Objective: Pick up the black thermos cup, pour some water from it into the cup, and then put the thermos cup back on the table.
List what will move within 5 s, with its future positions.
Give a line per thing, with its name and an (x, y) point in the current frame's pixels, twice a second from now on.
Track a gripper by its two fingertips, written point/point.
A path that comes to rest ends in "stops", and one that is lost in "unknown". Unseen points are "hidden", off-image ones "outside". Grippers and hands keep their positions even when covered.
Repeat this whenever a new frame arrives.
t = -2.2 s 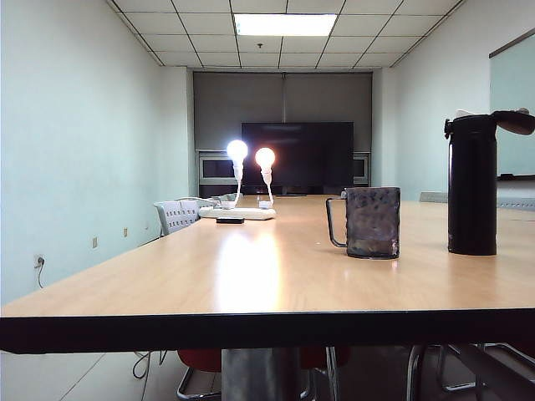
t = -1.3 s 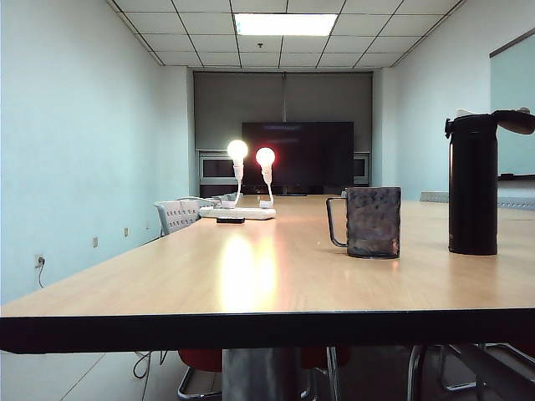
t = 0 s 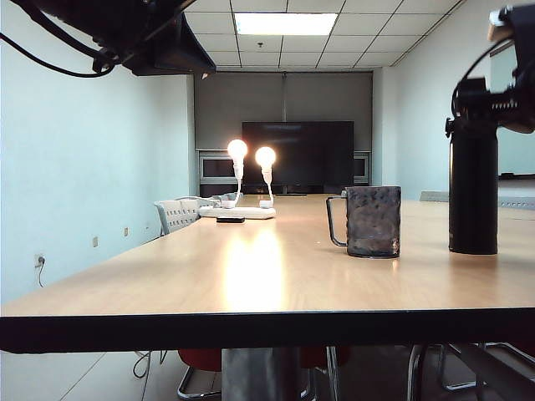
black thermos cup: (473, 183) (473, 183) (473, 183) (473, 183) (471, 182) (477, 169) (480, 155) (470, 153) (462, 158) (463, 164) (464, 165)
robot's left gripper: (214, 67)/(214, 67) (216, 69)/(216, 69) (216, 75)/(216, 75) (219, 79)/(219, 79) (219, 83)/(219, 83) (219, 83)/(219, 83) (226, 107)/(226, 107) (252, 147)/(252, 147) (275, 159)/(275, 159) (298, 169)/(298, 169) (303, 167)/(303, 167)
robot's right gripper: (463, 119)/(529, 116) (456, 157)/(520, 155) (444, 172)/(503, 170) (442, 189)/(500, 186) (444, 179)/(486, 177) (448, 172)/(490, 165) (453, 142)/(495, 130) (440, 153)/(476, 133) (429, 162)/(461, 137) (431, 167)/(458, 138) (436, 179)/(456, 147)

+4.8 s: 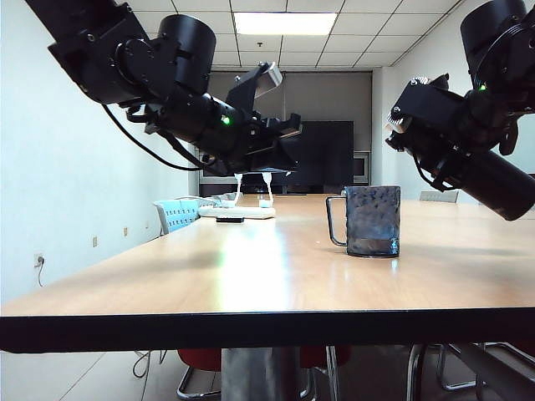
black thermos cup: (464, 165) (465, 167) (467, 168) (469, 168) (470, 166) (460, 163) (457, 159) (457, 155) stops
robot's left gripper: (300, 167)/(300, 167) (310, 172)/(310, 172) (319, 173)/(319, 173) (319, 174)/(319, 174) (319, 174)/(319, 174) (319, 174)/(319, 174) (321, 174)/(321, 174) (322, 177)/(322, 177) stops
robot's right gripper: (435, 174)/(456, 142) (438, 181)/(455, 148) (439, 182)/(452, 148) (441, 186)/(448, 149) (445, 186)/(448, 149) (437, 187)/(436, 149) (439, 185)/(434, 147) (439, 181)/(432, 142) stops

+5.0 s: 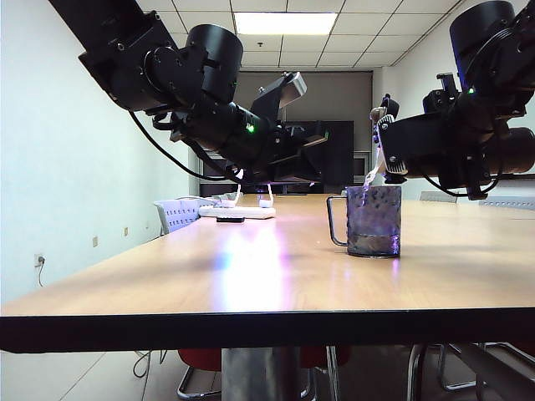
black thermos cup: (457, 153) (457, 152) (457, 152) (457, 151) (460, 147) (467, 136) (480, 113) (490, 108) (471, 113) (454, 137) (447, 162)
robot's right gripper: (440, 178)/(432, 140) (440, 177)/(433, 139) (441, 177)/(432, 139) (441, 177)/(432, 139) (437, 177)/(436, 139) (430, 161)/(450, 127) (456, 114)/(493, 86) (465, 101)/(511, 95) (451, 106)/(495, 105) (424, 134)/(463, 137) (418, 161)/(456, 160)

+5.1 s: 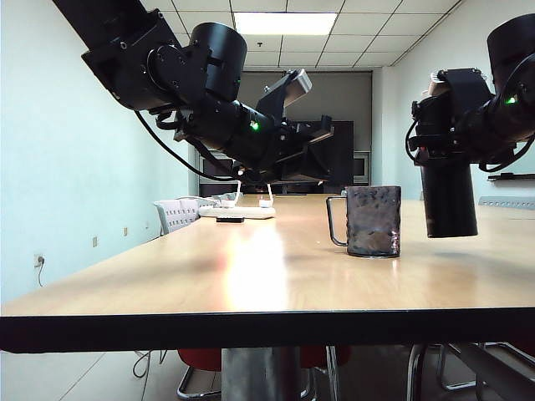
black thermos cup: (446, 165) (443, 179) (446, 183) stops
robot's left gripper: (334, 176)/(334, 176) (335, 176)/(335, 176) (334, 176)/(334, 176) (333, 161)/(333, 161) outside outside (90, 34)/(90, 34) (12, 78)/(12, 78) outside outside outside
robot's right gripper: (417, 160)/(455, 159) (414, 175)/(453, 173) (412, 159)/(463, 158) (430, 133)/(481, 135) outside outside outside outside stops

